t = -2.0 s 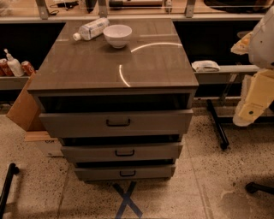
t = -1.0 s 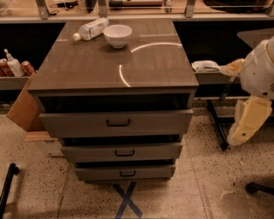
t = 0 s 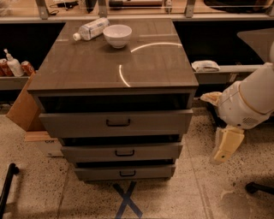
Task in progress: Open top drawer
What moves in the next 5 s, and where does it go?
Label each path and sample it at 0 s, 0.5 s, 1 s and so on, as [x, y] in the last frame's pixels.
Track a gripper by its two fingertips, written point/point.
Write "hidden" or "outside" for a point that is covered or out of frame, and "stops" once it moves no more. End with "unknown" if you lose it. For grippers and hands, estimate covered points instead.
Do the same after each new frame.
gray drawer with black handle: [116, 115] [116, 115] [116, 115] [116, 115] [116, 115] [116, 115] [116, 115] [116, 115] [116, 115] [116, 120] [116, 130]
robot gripper with yellow fingers: [202, 98]/[215, 162] [192, 103]/[203, 164] [182, 109]/[191, 166] [175, 113]/[183, 167] [173, 113]/[182, 166] [165, 108]/[175, 160] [159, 106]/[170, 154] [155, 106]/[165, 151] [151, 108]/[159, 147] [150, 117]/[155, 142] [154, 134]/[155, 144]

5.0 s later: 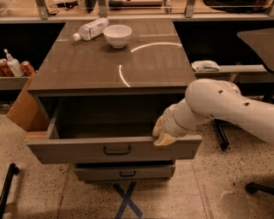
gray drawer with black handle: [116, 130] [116, 127] [116, 126] [116, 126] [116, 127] [116, 127] [116, 128] [115, 131] [115, 140] stops
robot gripper with yellow fingers: [154, 134]/[155, 144] [157, 133]/[158, 140] [157, 134]/[158, 139] [154, 116]/[165, 158] [153, 111]/[167, 163] [151, 116]/[165, 165] [149, 126]/[161, 166] [150, 136]/[157, 163] [151, 151]/[156, 167] [151, 153]/[156, 168] [151, 154]/[156, 169]

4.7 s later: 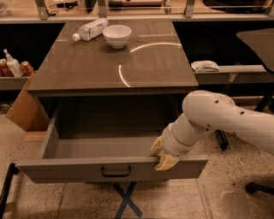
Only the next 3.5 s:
robot gripper with yellow fingers: [152, 153]/[156, 169] [151, 154]/[156, 170] [151, 154]/[156, 170] [151, 150]/[159, 175] [149, 136]/[167, 188] [154, 130]/[173, 184] [158, 123]/[179, 180] [166, 111]/[188, 170]

